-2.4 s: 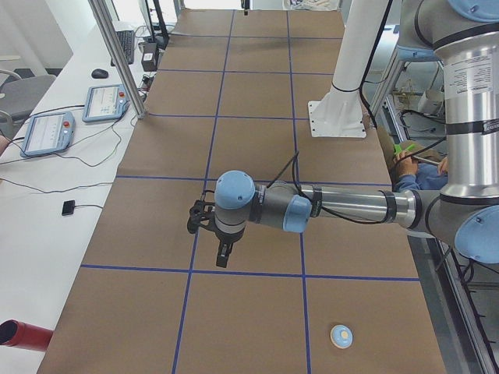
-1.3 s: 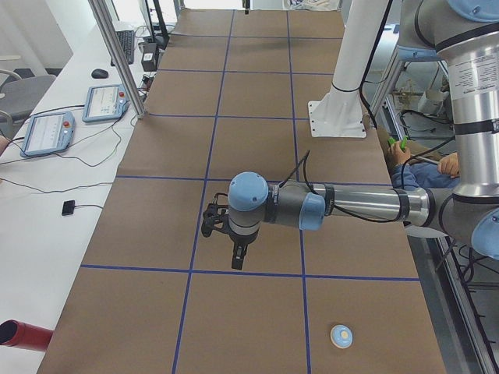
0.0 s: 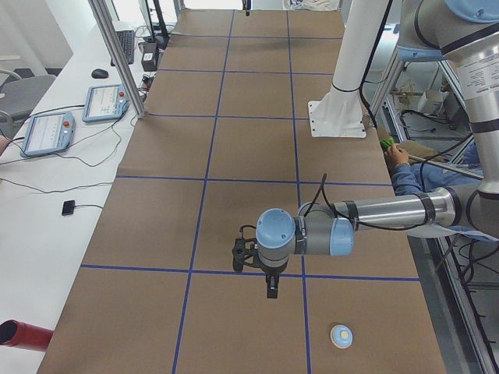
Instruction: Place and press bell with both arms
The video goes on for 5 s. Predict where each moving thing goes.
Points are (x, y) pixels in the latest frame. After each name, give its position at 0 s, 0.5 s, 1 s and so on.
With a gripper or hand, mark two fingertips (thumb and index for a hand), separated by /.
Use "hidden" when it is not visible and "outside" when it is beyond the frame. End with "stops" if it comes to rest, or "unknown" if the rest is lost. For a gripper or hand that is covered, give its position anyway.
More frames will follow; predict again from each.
robot's left gripper: (272, 292)/(273, 263) (314, 330)/(309, 299) (346, 344)/(336, 313) (363, 350)/(350, 319) (351, 344)/(340, 314) (347, 353)/(338, 322) (342, 351)/(335, 320) (343, 351)/(336, 320) stops

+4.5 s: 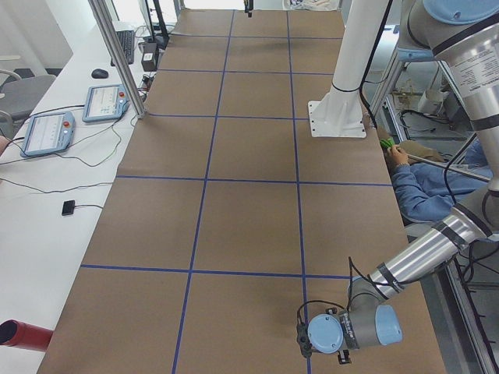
small blue and white bell: hidden hidden hidden hidden (291, 249) (270, 198) (250, 148) (241, 122) (242, 117) (243, 112) (244, 113)
hand on the right: outside outside outside outside (444, 161)/(440, 168) (444, 161)/(440, 168) (444, 161)/(439, 167) (453, 156)/(448, 159) (469, 147)/(465, 145) (485, 139)/(482, 132) (471, 147)/(468, 145)
robot's left gripper: (345, 351)/(338, 321) (347, 352)/(339, 323) (343, 346)/(337, 324) (321, 314)/(316, 293) (290, 261)/(287, 242) (252, 208)/(249, 192) (240, 152)/(238, 139) (243, 120)/(241, 111) (243, 117)/(241, 108) (245, 119)/(243, 111) (245, 120)/(244, 112)

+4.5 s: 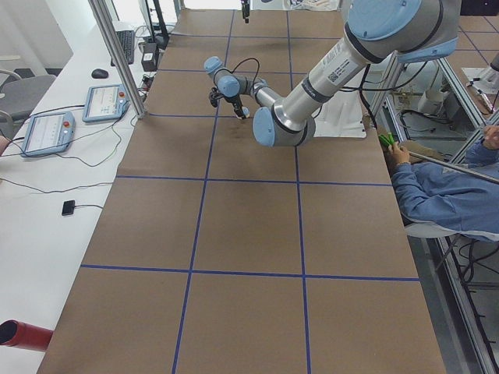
hand on the right: (485, 139)/(483, 132) (471, 147)/(468, 144) (458, 155)/(454, 157) (446, 161)/(442, 167) (445, 161)/(440, 167) (444, 161)/(438, 166) (443, 161)/(436, 165) stops
robot's left gripper: (245, 119)/(243, 111) (245, 120)/(244, 112) (246, 120)/(244, 112) (247, 120)/(246, 112) (248, 121)/(247, 111) (246, 117)/(244, 106) (241, 116)/(238, 103) (245, 146)/(243, 129) (245, 158)/(244, 139) stops
robot's right gripper: (246, 21)/(244, 16) (246, 21)/(244, 17) (246, 21)/(244, 17) (246, 21)/(244, 17) (246, 21)/(244, 17) (240, 22)/(238, 17) (230, 34)/(230, 29) (234, 72)/(237, 65) (240, 102)/(242, 97) (243, 105)/(243, 105) (245, 107)/(245, 107)

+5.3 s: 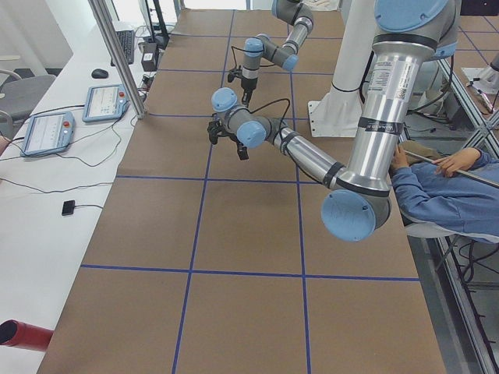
hand on the right: (441, 162)/(434, 164) (456, 154)/(450, 157) (471, 146)/(466, 149) (483, 140)/(479, 143) (483, 141)/(479, 144) outside outside outside outside outside outside
robot's left gripper: (246, 159)/(245, 140) (246, 158)/(245, 140) (245, 158)/(244, 140) (237, 172)/(239, 152) (234, 211)/(241, 189) (235, 243)/(245, 219) (238, 265)/(248, 240) (236, 267)/(243, 240) (235, 265)/(241, 238) (234, 264)/(240, 237) (231, 260)/(237, 233)
robot's right gripper: (245, 109)/(245, 109) (245, 110)/(245, 110) (245, 93)/(245, 93) (239, 62)/(239, 62) (240, 29)/(240, 28) (249, 10)/(249, 6) (255, 5)/outside (255, 7)/(253, 0) stops

